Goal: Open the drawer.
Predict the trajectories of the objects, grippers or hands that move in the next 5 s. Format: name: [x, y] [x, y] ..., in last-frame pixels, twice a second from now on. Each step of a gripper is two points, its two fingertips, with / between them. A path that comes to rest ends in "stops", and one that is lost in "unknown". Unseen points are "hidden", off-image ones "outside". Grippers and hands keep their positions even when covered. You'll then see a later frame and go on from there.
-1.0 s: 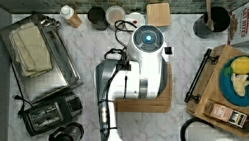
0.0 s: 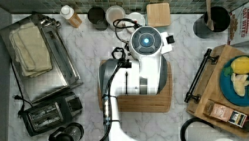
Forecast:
gripper: [152, 59]/[134, 50] [159, 61]/[141, 56] [173, 65]/[156, 60] [198, 66]/[181, 58] [209, 70]/[191, 62] [204, 71]/[187, 63] [200, 74]/[183, 68] [201, 75]/[184, 69] [204, 68]/[188, 62] [204, 70]/[188, 63] [202, 71]/[187, 64]

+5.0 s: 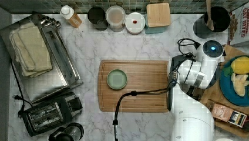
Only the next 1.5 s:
wooden drawer with black handle: [216, 86] [210, 83] [203, 79] [198, 76]
gripper: [202, 71]/[187, 64] [201, 71]/[187, 63] [191, 66]/[178, 56] [176, 58]/[164, 50]

